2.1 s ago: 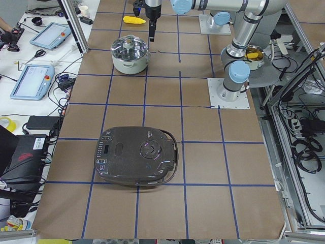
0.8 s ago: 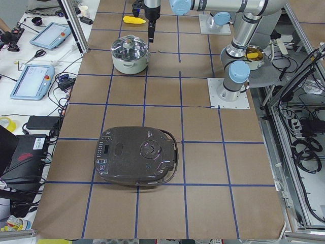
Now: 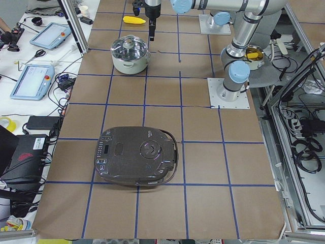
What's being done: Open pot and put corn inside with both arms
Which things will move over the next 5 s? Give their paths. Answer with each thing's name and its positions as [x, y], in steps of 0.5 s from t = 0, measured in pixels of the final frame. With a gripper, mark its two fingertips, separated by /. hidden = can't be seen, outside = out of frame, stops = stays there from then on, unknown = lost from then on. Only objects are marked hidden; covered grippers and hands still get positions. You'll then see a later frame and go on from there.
glass pot lid: [129, 48] [129, 48] [129, 48] [129, 48] [129, 48] [129, 48] [129, 48] [129, 48] [129, 47] [127, 50] [124, 55]
robot's left gripper: [152, 42]/[152, 32] [153, 39]/[154, 28] [155, 38]/[155, 28] [155, 38]/[155, 28] [150, 40]/[151, 30] [137, 44]/[137, 34] [130, 46]/[130, 37] [127, 48]/[128, 39] [127, 47]/[128, 42] [125, 42]/[125, 37] [123, 53]/[124, 48]
robot's right gripper: outside outside [146, 0]/outside [137, 9]/[139, 3] [133, 18]/[135, 11] [134, 24]/[136, 17] [134, 26]/[136, 20] [133, 21]/[134, 18] [135, 9]/[137, 6] [138, 8]/[140, 6] [138, 11]/[139, 8]

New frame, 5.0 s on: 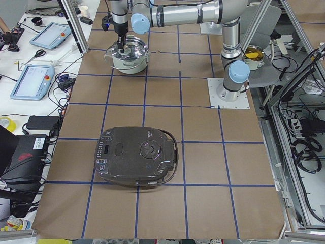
glass pot lid: [123, 55] [133, 80] [137, 94] [138, 99] [139, 102] [140, 103] stops
yellow corn cob: hidden [126, 26] [126, 32] [127, 41] [128, 49] [129, 55] stops
robot's left gripper: [123, 54]/[124, 49] [131, 81]/[132, 75] [135, 97]/[136, 91] [136, 99]/[138, 93] [138, 101]/[139, 95] [138, 103]/[139, 97] [138, 104]/[139, 97] [135, 100]/[138, 88] [141, 75]/[142, 63] [151, 52]/[152, 41] [154, 45]/[154, 34]
robot's right gripper: [138, 11]/[139, 8] [129, 24]/[130, 21] [127, 42]/[128, 39] [127, 48]/[128, 44] [127, 45]/[129, 37] [134, 25]/[134, 17] [141, 1]/outside outside outside outside outside

